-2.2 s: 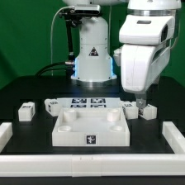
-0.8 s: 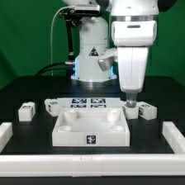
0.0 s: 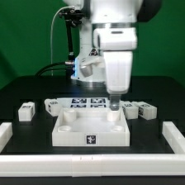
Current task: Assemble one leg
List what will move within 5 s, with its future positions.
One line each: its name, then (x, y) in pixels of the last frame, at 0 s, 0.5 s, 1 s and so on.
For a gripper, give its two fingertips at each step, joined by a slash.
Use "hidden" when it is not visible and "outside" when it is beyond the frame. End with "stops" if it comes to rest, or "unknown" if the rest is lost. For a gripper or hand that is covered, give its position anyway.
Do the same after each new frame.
white square tabletop: (91, 127) (91, 127) (91, 127) (91, 127) (91, 127) (90, 128) (88, 129) (90, 131) (107, 137) (129, 140) (134, 140)
gripper: (114, 109)/(110, 100) (103, 112)/(99, 104) (102, 110)/(101, 104) (96, 110)/(97, 103) (91, 120)/(93, 112) (91, 118)/(92, 115) (92, 117)/(92, 116) (92, 117)/(92, 116) (103, 123)/(103, 123) (126, 126)/(125, 125) (128, 126)/(127, 125)

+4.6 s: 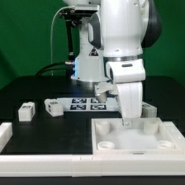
gripper: (127, 126)/(126, 125) (128, 127)/(127, 124) (129, 131)/(125, 121) (128, 129)/(125, 119) (130, 109)/(130, 102) (125, 110)/(134, 103) (127, 109)/(149, 103) (146, 106)/(168, 101) (147, 105)/(169, 98) (147, 104)/(168, 97) (141, 111)/(162, 104)

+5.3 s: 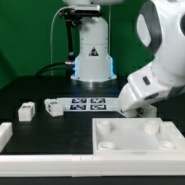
white table leg with tags: (146, 110) (147, 110) (148, 110) (148, 106) (148, 88) (148, 89) (137, 90) (134, 91) (156, 92) (168, 99) (163, 103)
gripper: (140, 110)/(160, 103) (141, 114)/(161, 106) (146, 113)/(155, 109) (146, 113)/(155, 109) (145, 89)/(154, 85) (145, 90)/(155, 87) (130, 87)/(141, 85) (125, 88)/(136, 86) (156, 90)/(167, 87) (163, 96)/(175, 93) (157, 99)/(169, 97)

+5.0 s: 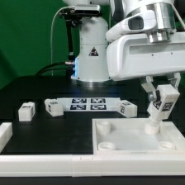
white square tabletop: (134, 140) (134, 140) (134, 140) (134, 140) (130, 139) (120, 136) stops
white table leg with tags: (163, 103) (168, 111) (171, 116) (177, 123) (170, 125) (152, 127) stops
gripper: (157, 99)/(169, 97) (162, 106)/(174, 104) (165, 110)/(177, 108) (171, 118)/(183, 115) (165, 121)/(178, 119) (146, 121)/(159, 120) (140, 123)/(163, 120) (136, 123)/(166, 120) (136, 122)/(166, 119) (142, 122)/(172, 115) (141, 125)/(171, 116)

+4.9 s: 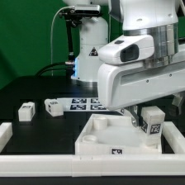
white square tabletop: (120, 136) (122, 137) (123, 137) (126, 138) (133, 140) (134, 141) stops
white table leg with tags: (151, 127) (152, 127) (153, 127) (156, 127) (163, 129) (167, 129) (168, 129) (168, 129) (169, 129) (169, 130) (167, 130)
gripper: (142, 125)/(172, 115) (141, 125)/(166, 117) (147, 123)/(160, 119) (144, 123)/(161, 122) (158, 122)/(171, 124) (162, 122)/(173, 124) (157, 122)/outside (155, 127)/outside (154, 130)/(182, 120) (161, 127)/(175, 123) (159, 126)/(176, 125)

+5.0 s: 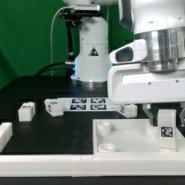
gripper: (159, 126)/(176, 125) (161, 124)/(173, 127) (157, 123)/(183, 128) (150, 126)/outside (152, 128)/(183, 123) (160, 127)/(175, 125) (160, 127)/(176, 126) (163, 125)/(176, 127) (164, 124)/(178, 128) (156, 124)/outside (152, 126)/outside

